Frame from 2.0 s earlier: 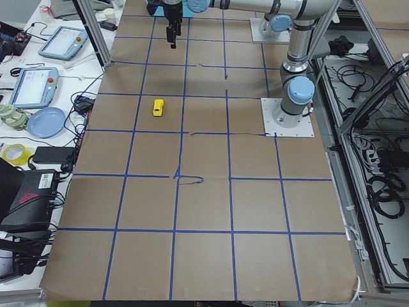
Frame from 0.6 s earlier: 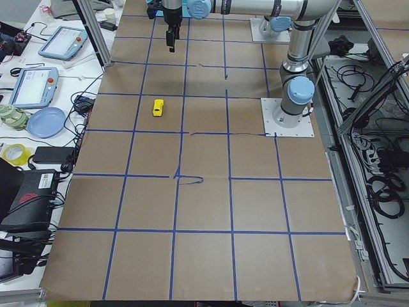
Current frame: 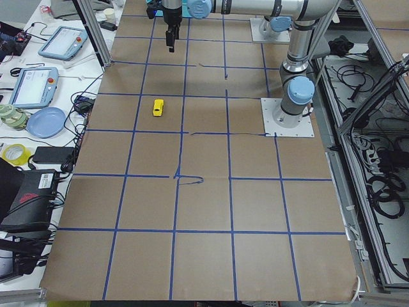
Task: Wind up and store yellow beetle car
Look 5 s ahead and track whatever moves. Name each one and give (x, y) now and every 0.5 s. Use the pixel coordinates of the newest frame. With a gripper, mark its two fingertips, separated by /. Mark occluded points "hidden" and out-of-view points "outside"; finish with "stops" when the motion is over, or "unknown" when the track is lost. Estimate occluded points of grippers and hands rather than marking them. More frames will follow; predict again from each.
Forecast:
robot's left gripper: (172, 52)/(176, 40) (172, 53)/(177, 41) (173, 54)/(177, 42) (173, 60)/(175, 48) (174, 74)/(167, 62) (173, 90)/(159, 83) (166, 99)/(150, 93) (166, 105)/(150, 100) (167, 107)/(152, 103) (165, 108)/(154, 106) (162, 107)/(155, 105)

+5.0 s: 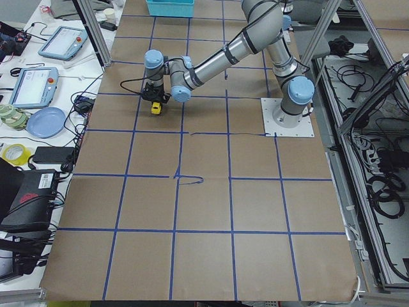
yellow toy beetle car: (157, 106) (158, 101) (160, 96) (161, 92) (159, 100) (157, 111) (158, 107) (160, 102) (163, 91) (170, 53) (176, 24)
robot's left gripper: (162, 107)/(154, 105) (162, 91)/(155, 90) (166, 85)/(158, 85) (165, 90)/(158, 90) (163, 100)/(155, 99) (161, 112)/(153, 111) (160, 122)/(152, 121) (161, 120)/(145, 117) (158, 116)/(143, 107) (160, 92)/(153, 79) (165, 66)/(163, 53)

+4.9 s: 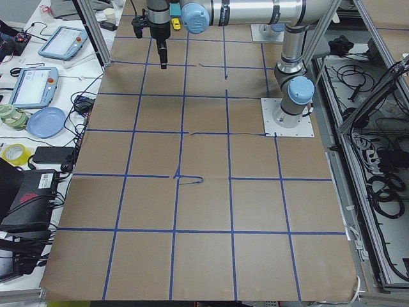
robot's left gripper: (164, 70)/(161, 57) (166, 57)/(167, 45) (171, 53)/(173, 39) (175, 54)/(179, 40) (176, 54)/(180, 41) (176, 54)/(180, 41) (176, 54)/(180, 41) (178, 52)/(182, 39) (186, 54)/(188, 40) (189, 53)/(191, 40) (189, 53)/(192, 39)
robot's right gripper: outside outside (190, 4)/outside (184, 9)/(171, 8) (180, 15)/(167, 16) (182, 20)/(170, 23) (183, 20)/(171, 23) (181, 23)/(172, 26) (180, 24)/(174, 25) (179, 12)/(173, 13) outside

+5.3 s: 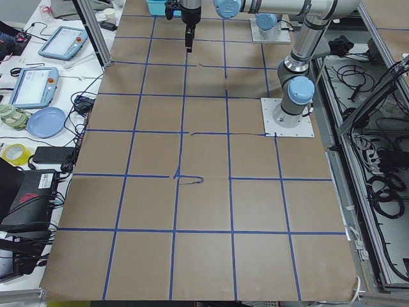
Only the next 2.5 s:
robot's right gripper: outside (182, 2)/(176, 2) (183, 4)/(175, 5) outside outside (195, 6)/outside

